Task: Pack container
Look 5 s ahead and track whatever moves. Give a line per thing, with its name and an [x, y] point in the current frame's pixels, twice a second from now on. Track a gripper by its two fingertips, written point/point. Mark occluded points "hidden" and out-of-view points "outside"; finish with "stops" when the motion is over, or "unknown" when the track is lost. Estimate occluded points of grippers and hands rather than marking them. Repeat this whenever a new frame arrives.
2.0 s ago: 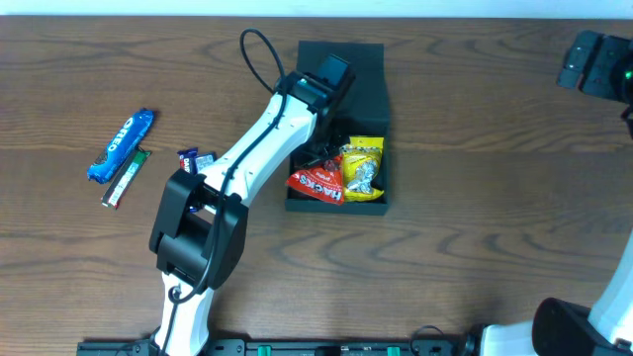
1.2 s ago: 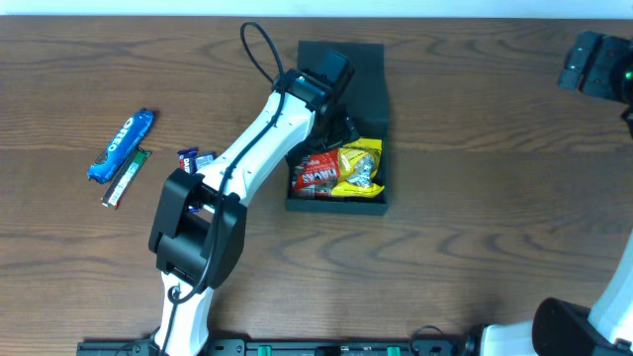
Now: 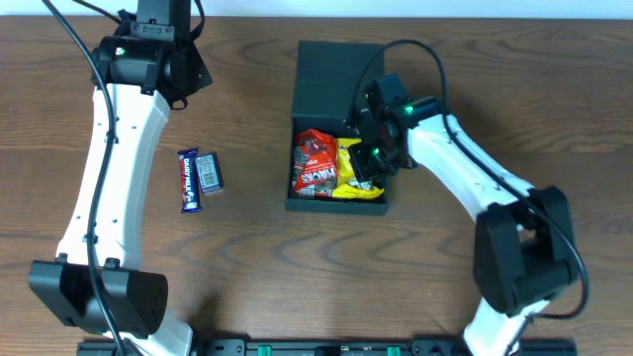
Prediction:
red Hacks candy bag: [315, 163] [315, 163] [315, 163] [315, 163] [316, 163] [313, 163] [304, 169] stops
yellow candy bag: [358, 169] [359, 170] [359, 169] [359, 170] [359, 170] [357, 170] [349, 176] [347, 178] [349, 176] stops
black box with hinged lid: [339, 129] [339, 129] [339, 129] [339, 129] [339, 129] [338, 129] [329, 133] stops
robot's left gripper: [173, 78]/[174, 78] [173, 76]/[174, 75] [173, 76]/[175, 75] [167, 75]/[168, 75] [154, 76]/[155, 75] [157, 77]/[158, 76] [162, 82]/[163, 82] [220, 180]/[221, 180] [270, 192]/[271, 191] [275, 189]/[276, 188] [276, 187]/[277, 186]
robot's right gripper: [359, 174]/[359, 174] [365, 174]/[365, 174] [361, 156]/[361, 156] [320, 139]/[320, 139] [322, 163]/[322, 163] [318, 164]/[318, 164] [305, 173]/[305, 173] [309, 171]/[309, 171] stops

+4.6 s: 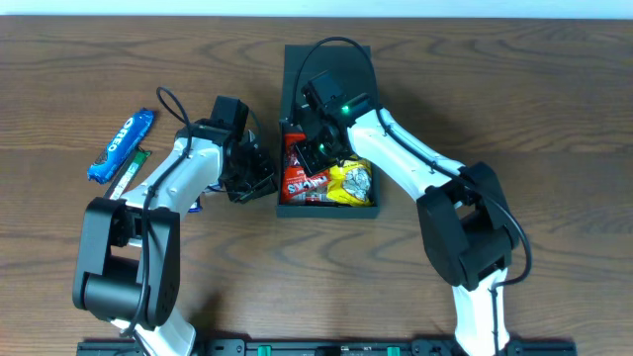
robot's left gripper: [275, 188]/[276, 188] [277, 187]/[277, 186] [277, 186]/[278, 186] [277, 186]/[278, 186] [265, 176]/[266, 176] [132, 141]/[134, 141] [87, 116]/[116, 125] [107, 130]/[140, 142] [110, 132]/[142, 144] [104, 137]/[137, 147] [112, 143]/[141, 152]
robot's right gripper: [304, 167]/[304, 167] [314, 169]/[314, 169] [325, 192]/[325, 192] [320, 192]/[320, 192] [353, 106]/[353, 106] [412, 84]/[412, 84] [412, 89]/[412, 89] [413, 95]/[413, 95] stops

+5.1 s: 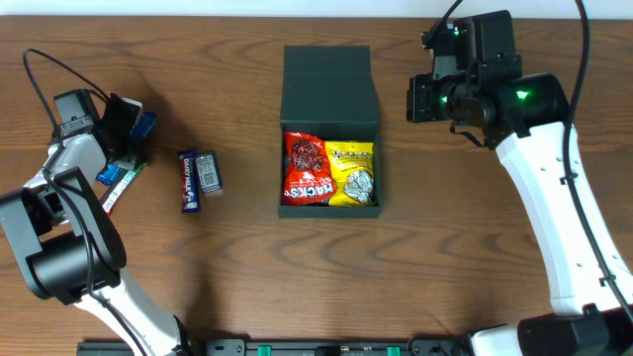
blue Oreo pack: [126, 148] [120, 134] [158, 90] [287, 125] [300, 148] [296, 155] [295, 157] [295, 159] [296, 165] [298, 168] [296, 170]
robot's left gripper: [115, 144]/[138, 151] [110, 131]/[128, 135] [143, 85]/[161, 86] [274, 130]/[293, 127] [288, 148]/[307, 144] [283, 150]/[302, 150] [282, 154]/[301, 153] [283, 156]/[301, 155] [285, 157]/[304, 155] [287, 161]/[306, 159] [283, 168]/[301, 165]
robot's right gripper: [413, 95]/[413, 95] [413, 94]/[413, 94] [428, 88]/[428, 88] [493, 84]/[493, 84] stops

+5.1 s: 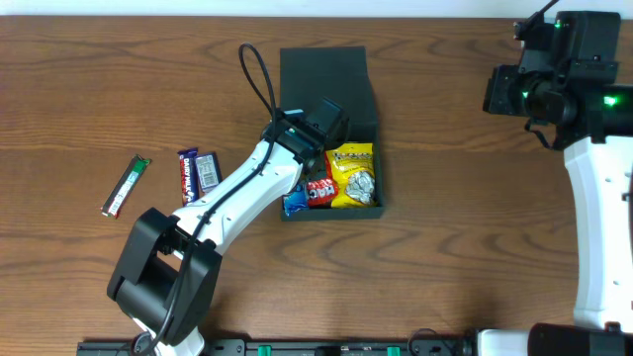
robot's left gripper: [283, 167]/[301, 165] [285, 162]/[304, 161] [281, 160]/[312, 159] [286, 163]/[287, 163] [287, 181]/[288, 181] [290, 188]/[291, 188] [287, 191]/[288, 191] [204, 148]/[205, 148] [173, 162]/[174, 161] [182, 178]/[185, 177] [184, 184]/[196, 180]

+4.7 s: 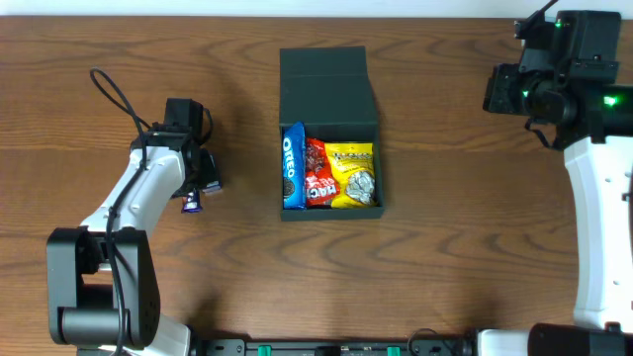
Dairy Milk chocolate bar: [189, 180] [189, 180] [188, 180] [187, 180] [191, 180] [190, 176] [223, 115] [301, 137] [323, 163] [319, 174] [315, 176]
robot's left gripper: [186, 182]/[189, 181] [181, 185]/[196, 181] [164, 178]/[189, 171] [170, 180]/[198, 173] [179, 179]/[194, 175] [180, 174]/[190, 171] [197, 91]/[208, 89] [309, 126]/[320, 126] [316, 159]/[326, 158] [312, 167]/[323, 167] [298, 136]/[322, 135]
robot's right gripper: [495, 83]/[495, 83] [495, 83]/[495, 83] [495, 83]/[495, 83] [495, 83]/[495, 83] [495, 83]/[495, 83] [495, 83]/[495, 83] [513, 79]/[513, 79] [551, 79]/[551, 79] [547, 90]/[547, 90] stops

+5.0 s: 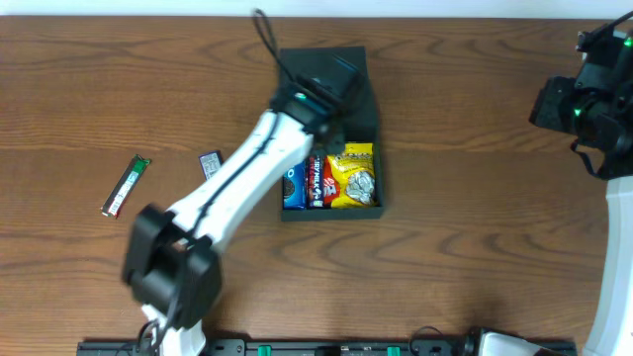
thin green and white snack bar: [127, 186] [127, 186] [127, 186] [127, 186] [127, 186] [127, 186] [127, 187] [129, 186] [201, 136] [266, 103] [303, 135]
robot's left gripper: [298, 136]/[322, 135] [147, 120]/[174, 115] [81, 178]/[124, 167] [91, 177]/[138, 181] [104, 182]/[146, 191] [109, 185]/[147, 194] [118, 186]/[142, 192] [126, 187]/[134, 189] [133, 161]/[141, 159] [297, 105]/[306, 105] [333, 144]/[342, 144]
robot's right gripper: [546, 94]/[546, 94] [547, 90]/[547, 90] [547, 88]/[547, 88] [547, 88]/[547, 88] [547, 89]/[547, 89] [547, 89]/[547, 89] [547, 89]/[547, 89] [547, 89]/[547, 89] [549, 83]/[549, 83] [553, 86]/[553, 86] [570, 93]/[570, 93]

